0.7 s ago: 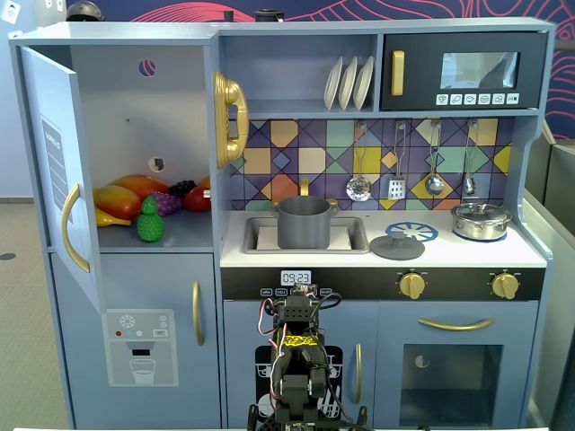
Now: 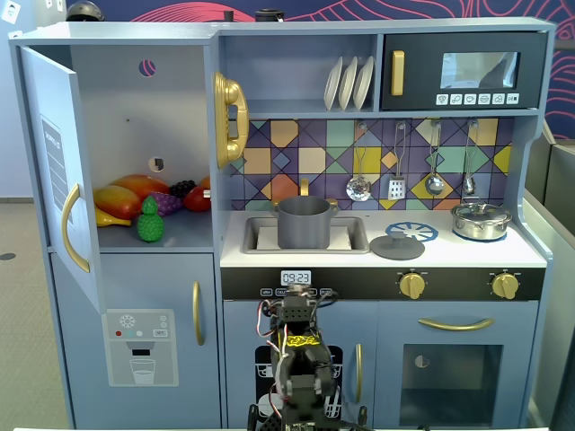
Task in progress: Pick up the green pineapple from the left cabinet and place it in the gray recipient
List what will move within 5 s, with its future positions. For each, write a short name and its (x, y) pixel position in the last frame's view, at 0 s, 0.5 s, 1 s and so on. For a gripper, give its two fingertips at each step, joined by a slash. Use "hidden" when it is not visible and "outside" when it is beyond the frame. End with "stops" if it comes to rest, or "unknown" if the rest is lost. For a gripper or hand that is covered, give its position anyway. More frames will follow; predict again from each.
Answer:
green toy pineapple: (150, 221) (150, 221) (150, 221) (150, 221) (150, 221) (207, 193) (263, 165) hidden hidden hidden (310, 223)
black robot gripper: (289, 289)/(295, 289) (183, 276)/(186, 274) (152, 261)/(160, 258) (141, 246)/(153, 242) (129, 230)/(147, 225) (189, 196)/(211, 195) (248, 162)/(274, 164) (267, 171)/(287, 173) (286, 180)/(300, 181) (295, 212)/(304, 212) (290, 278)/(296, 278)

